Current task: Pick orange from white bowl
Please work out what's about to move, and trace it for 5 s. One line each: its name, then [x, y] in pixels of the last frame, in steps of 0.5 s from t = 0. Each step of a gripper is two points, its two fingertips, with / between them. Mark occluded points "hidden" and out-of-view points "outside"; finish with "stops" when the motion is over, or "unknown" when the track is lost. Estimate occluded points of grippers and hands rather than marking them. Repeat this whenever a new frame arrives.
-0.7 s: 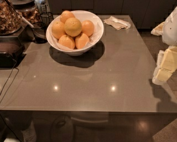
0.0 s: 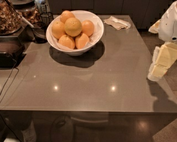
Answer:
robot gripper with yellow fingers: [152, 79]/[150, 31] [136, 63]/[139, 22] [130, 57]/[136, 18] [111, 47]/[118, 10] [97, 41]/[105, 5] [88, 35]/[96, 3] [79, 30]/[88, 1] [73, 27]/[85, 2] [70, 26]/[83, 5] [68, 28]/[82, 9] [67, 30]/[82, 13]

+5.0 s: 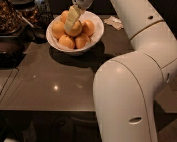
large orange: [73, 27] [73, 27] [73, 27] [73, 27] [73, 27] [73, 27] [72, 22] [70, 18] [70, 18] [70, 20] [70, 30]
robot gripper with yellow fingers: [67, 30]/[82, 13] [67, 32]/[82, 15] [67, 34]/[82, 18] [68, 35]/[81, 20] [69, 35]/[80, 21] [69, 35]/[79, 22] [68, 31]/[78, 17] [67, 27]/[76, 13] [67, 28]/[75, 12] [67, 31]/[75, 14] [66, 41]/[74, 22]

